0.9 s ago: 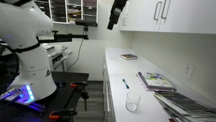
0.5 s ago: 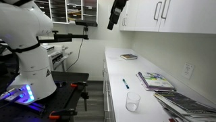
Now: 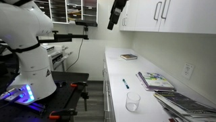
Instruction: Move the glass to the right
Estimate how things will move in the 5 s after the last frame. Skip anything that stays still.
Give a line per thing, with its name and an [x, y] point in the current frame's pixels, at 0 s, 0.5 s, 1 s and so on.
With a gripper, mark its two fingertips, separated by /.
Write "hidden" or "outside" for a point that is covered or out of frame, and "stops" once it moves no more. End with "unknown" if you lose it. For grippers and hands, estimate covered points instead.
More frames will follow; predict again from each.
clear drinking glass: [133, 102] [133, 102] [133, 102] [133, 102] [133, 102] [133, 102] [133, 102] [134, 102] [137, 106] [142, 116] [145, 118]
gripper: [115, 24]/[111, 29] [119, 51]/[115, 47] [128, 79]/[126, 69] [129, 92]/[129, 83] [136, 100]/[136, 90] [134, 104]/[134, 93] [135, 109]/[134, 97] [135, 112]/[135, 105] [136, 109]/[136, 108] [141, 121]/[141, 120] outside

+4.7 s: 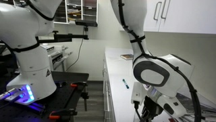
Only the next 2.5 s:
clear drinking glass: [143, 119] [146, 118] [149, 116] [151, 115] [153, 116] [154, 116]
gripper: outside outside outside outside/[149, 121] outside [151, 121]/[152, 115]

